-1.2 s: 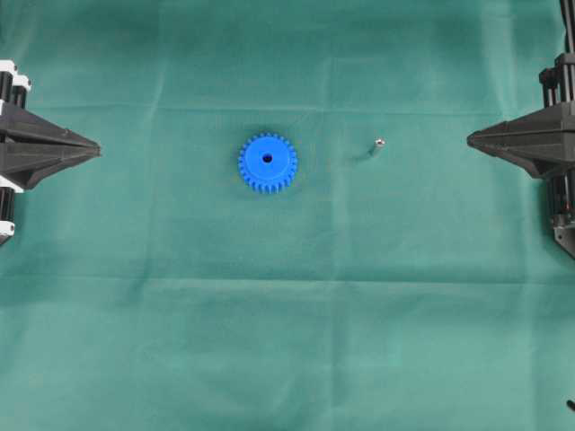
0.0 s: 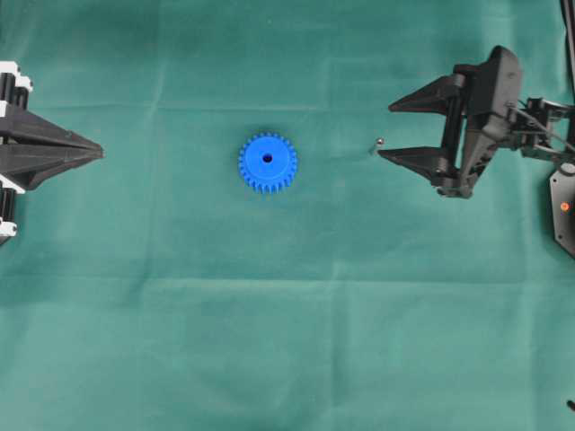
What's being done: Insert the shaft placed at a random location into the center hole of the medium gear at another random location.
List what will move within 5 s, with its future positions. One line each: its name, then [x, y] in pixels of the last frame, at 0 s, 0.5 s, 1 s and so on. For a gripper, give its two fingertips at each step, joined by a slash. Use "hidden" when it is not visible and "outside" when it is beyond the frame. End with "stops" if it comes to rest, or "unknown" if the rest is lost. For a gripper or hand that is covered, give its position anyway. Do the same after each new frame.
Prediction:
small metal shaft: [377, 146] [377, 146] [377, 146] [377, 146] [374, 131] [366, 131] [329, 136] hidden hidden hidden hidden
robot's right gripper: [376, 154]/[386, 104] [363, 158]/[374, 114] [366, 139]/[368, 133] [364, 137]/[366, 131] [366, 119]/[368, 113] [362, 120]/[364, 114] [296, 130]/[297, 123] [246, 139]/[247, 132] [248, 145]/[249, 138] [241, 145]/[242, 139] [240, 135]/[241, 128]

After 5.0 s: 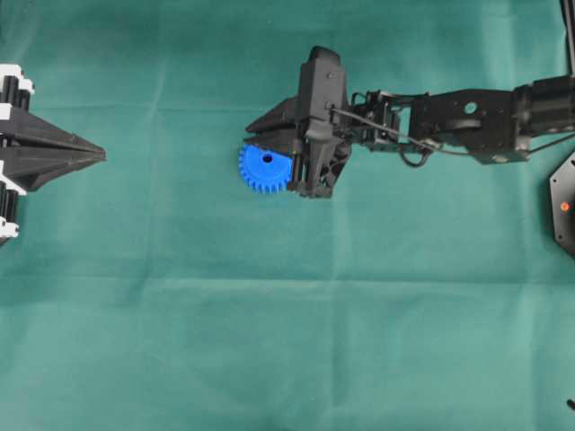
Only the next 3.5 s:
robot's right gripper: [241, 135]/[241, 128] [243, 138]/[244, 131] [241, 143]/[242, 136] [243, 138]/[243, 132] [245, 144]/[246, 137] [247, 148]/[248, 141] [251, 154]/[252, 148] [251, 155]/[252, 148]

